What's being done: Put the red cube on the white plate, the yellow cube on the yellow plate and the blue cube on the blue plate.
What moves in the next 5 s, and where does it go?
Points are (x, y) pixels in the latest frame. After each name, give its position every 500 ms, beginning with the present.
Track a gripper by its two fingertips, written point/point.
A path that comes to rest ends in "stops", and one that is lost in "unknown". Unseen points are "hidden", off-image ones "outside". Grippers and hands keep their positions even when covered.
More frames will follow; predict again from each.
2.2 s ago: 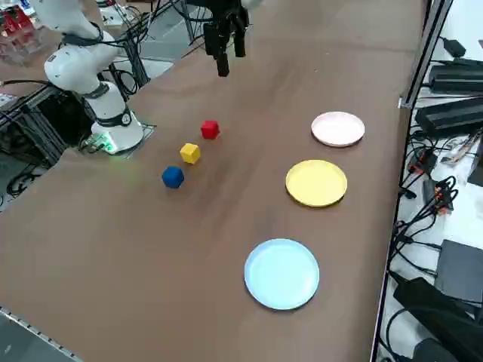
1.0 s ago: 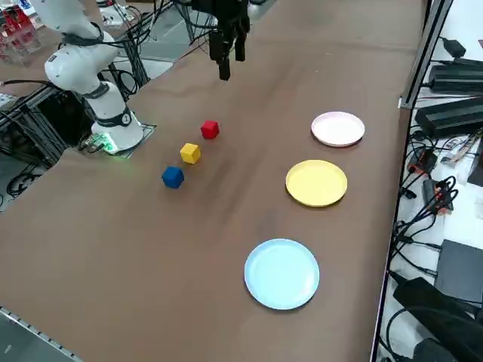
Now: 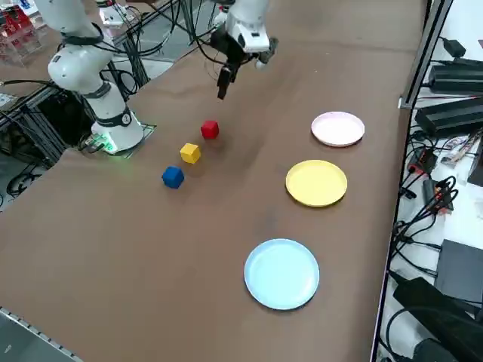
red cube: (210, 130) (210, 130) (210, 130) (210, 130) (210, 130) (210, 130) (214, 127) (224, 120) (233, 114) (271, 98) (298, 101)
gripper: (221, 98)/(231, 82) (213, 114)/(224, 99) (207, 122)/(218, 108) (205, 127)/(216, 113) (204, 131)/(215, 117) (205, 132)/(215, 119) (204, 140)/(213, 128) (206, 139)/(213, 129) (227, 126)/(234, 115) (264, 108)/(270, 96) (306, 113)/(310, 102)

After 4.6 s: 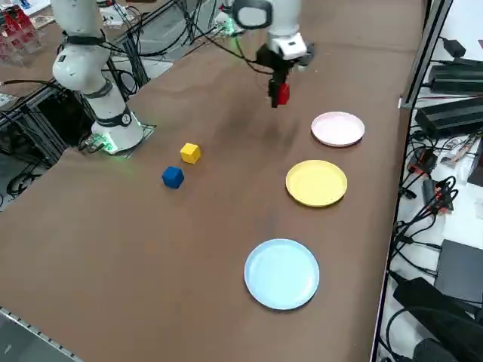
red cube: (281, 94) (303, 104) (326, 115) (338, 121) stops
gripper: (275, 106)/(281, 95) (315, 115)/(318, 103) (335, 128)/(337, 116) (336, 131)/(338, 118) (338, 130)/(341, 114) (335, 111)/(339, 95) (300, 88)/(308, 71) (243, 92)/(255, 74) (202, 128)/(215, 112) (194, 149)/(206, 133) (186, 154)/(198, 139)

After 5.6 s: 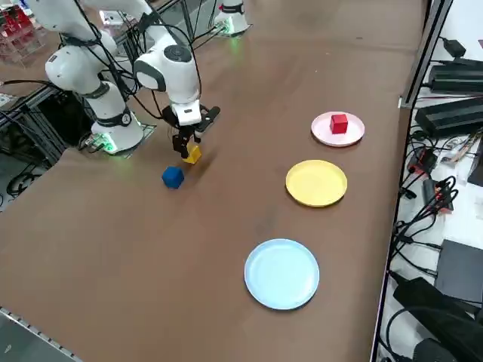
yellow cube: (190, 153) (190, 153) (198, 146) (208, 137) (235, 129) (269, 137) (295, 161) (315, 180) (318, 181) stops
gripper: (185, 158)/(198, 142) (186, 164)/(198, 149) (187, 164)/(196, 153) (196, 157)/(205, 145) (226, 134)/(236, 121) (276, 157)/(284, 144) (308, 186)/(314, 172) (312, 192)/(318, 177) (320, 189)/(327, 169) (313, 150)/(322, 131) (259, 125)/(272, 105)

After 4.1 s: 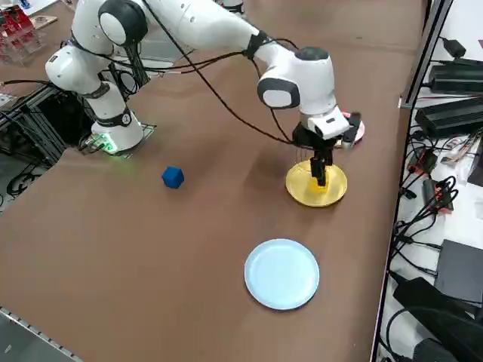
gripper: (322, 184)/(329, 164) (301, 138)/(311, 118) (245, 124)/(260, 104) (193, 131)/(211, 113) (169, 160)/(185, 141) (168, 174)/(182, 155) (164, 181)/(178, 162) (165, 187)/(179, 168) (165, 187)/(179, 168) (164, 186)/(177, 168) (167, 188)/(178, 173)

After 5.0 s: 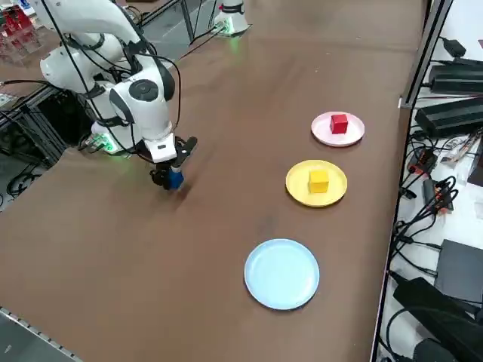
blue cube: (173, 177) (186, 169) (199, 162) (218, 179) (243, 221) (268, 264) stops
gripper: (167, 188)/(178, 173) (171, 187)/(180, 174) (185, 172)/(194, 156) (231, 192)/(241, 174) (270, 248)/(279, 228) (262, 277)/(272, 257) (265, 279)/(278, 251) (275, 257)/(287, 228) (277, 170)/(288, 144) (246, 96)/(262, 75) (235, 82)/(250, 63)

